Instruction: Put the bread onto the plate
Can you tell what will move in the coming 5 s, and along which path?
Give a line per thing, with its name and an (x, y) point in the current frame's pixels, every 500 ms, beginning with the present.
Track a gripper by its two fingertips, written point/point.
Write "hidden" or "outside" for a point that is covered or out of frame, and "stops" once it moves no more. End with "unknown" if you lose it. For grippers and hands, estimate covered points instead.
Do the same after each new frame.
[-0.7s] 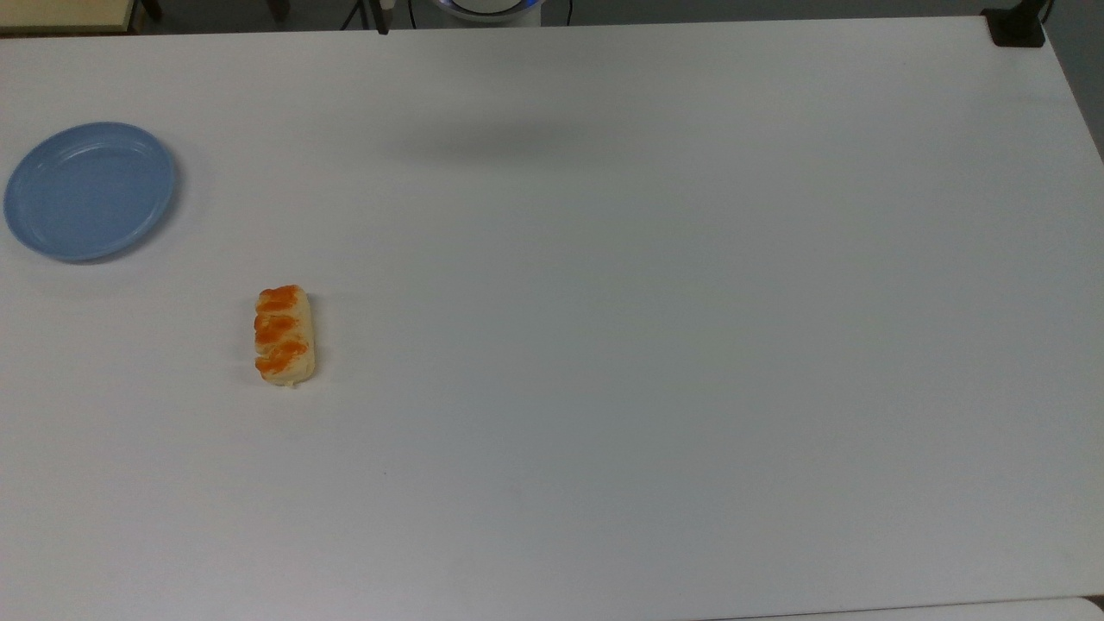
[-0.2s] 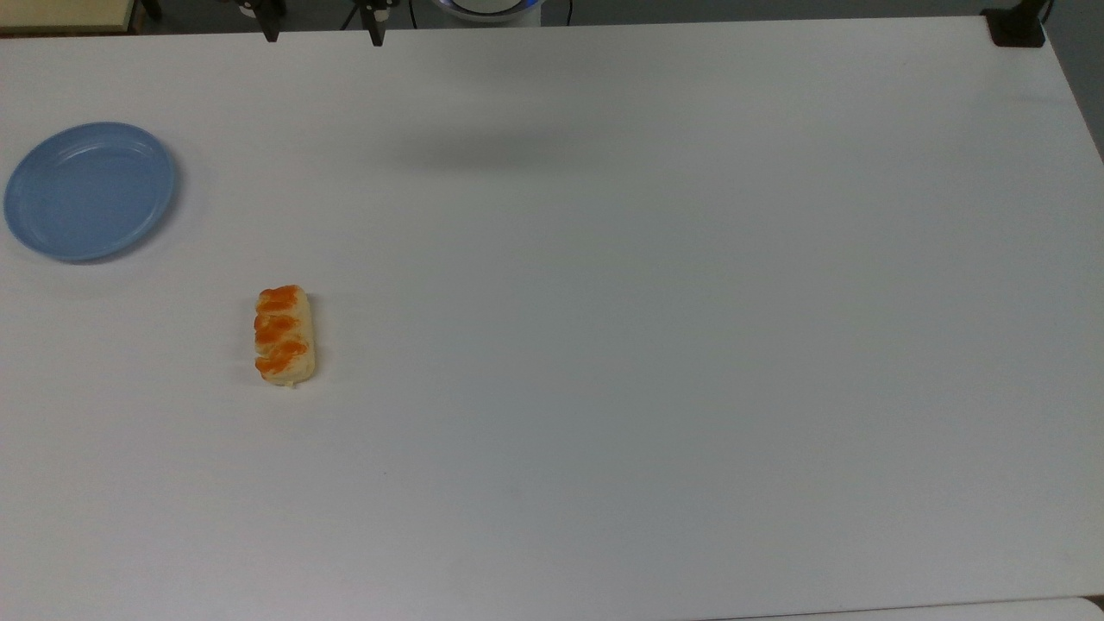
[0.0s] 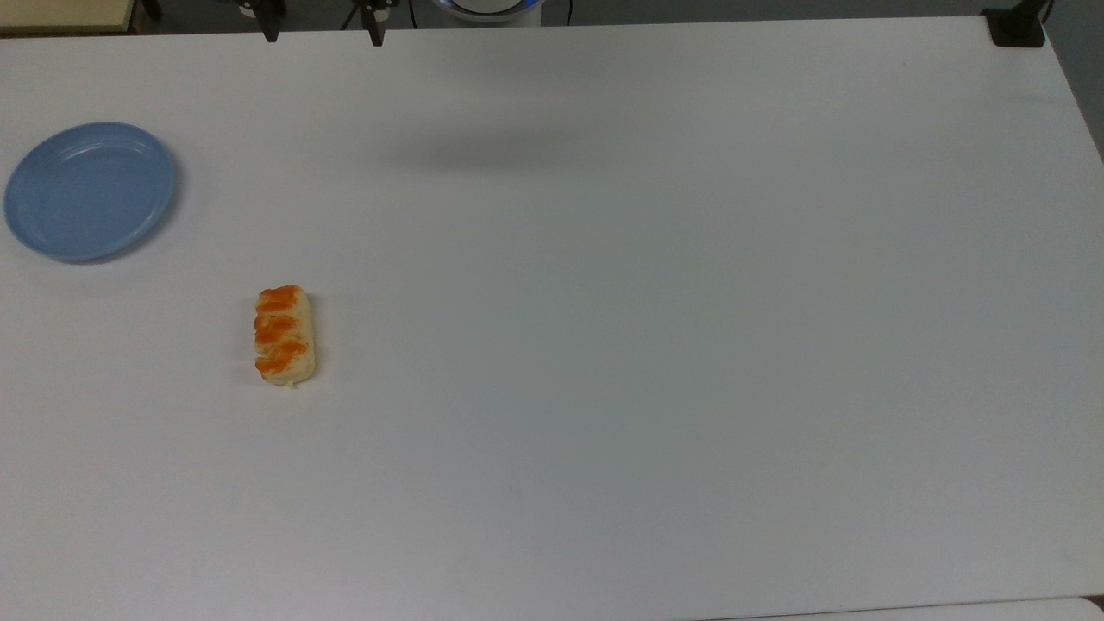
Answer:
toasted bread roll: (285, 335) (285, 335) (285, 335) (285, 335) (276, 340) (260, 347) (184, 259) (112, 189) (68, 183) (74, 185) (79, 183)
black robot gripper: (271, 41)/(378, 45) (222, 112)/(328, 117) (200, 199)/(300, 206) (208, 275)/(299, 284) (228, 309)/(289, 317) (248, 328)/(269, 333) (168, 240)/(188, 243) (93, 171)/(112, 173) (51, 168)/(70, 170) (41, 167)/(81, 172) (13, 141)/(95, 156)

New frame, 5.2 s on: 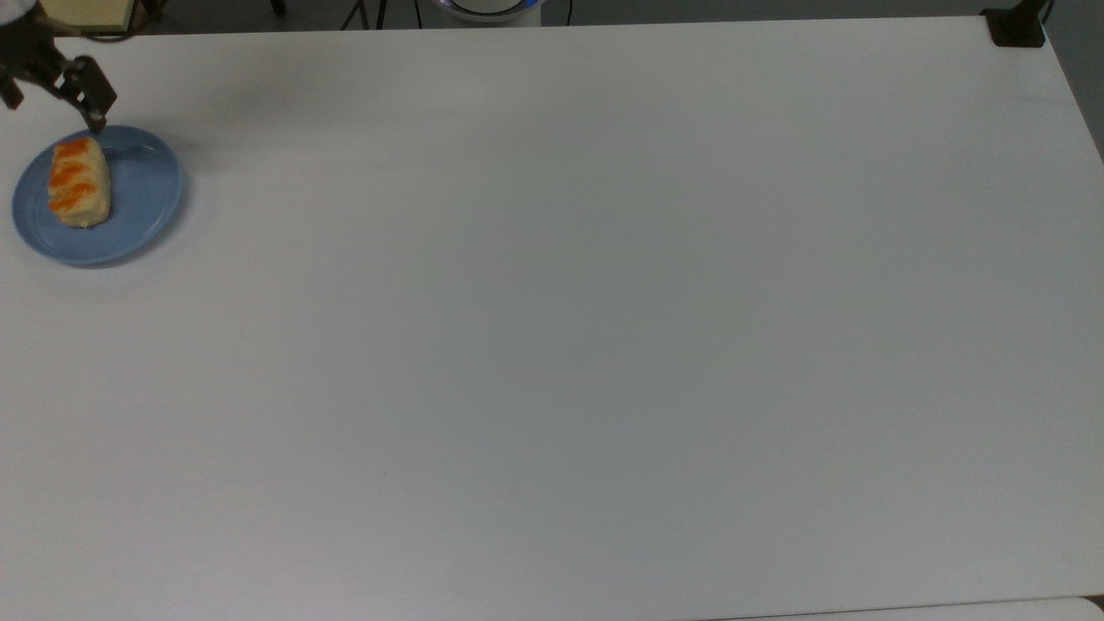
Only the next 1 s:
black robot gripper: (12, 109)/(97, 133) (117, 63)/(203, 97) (273, 84)/(365, 121)

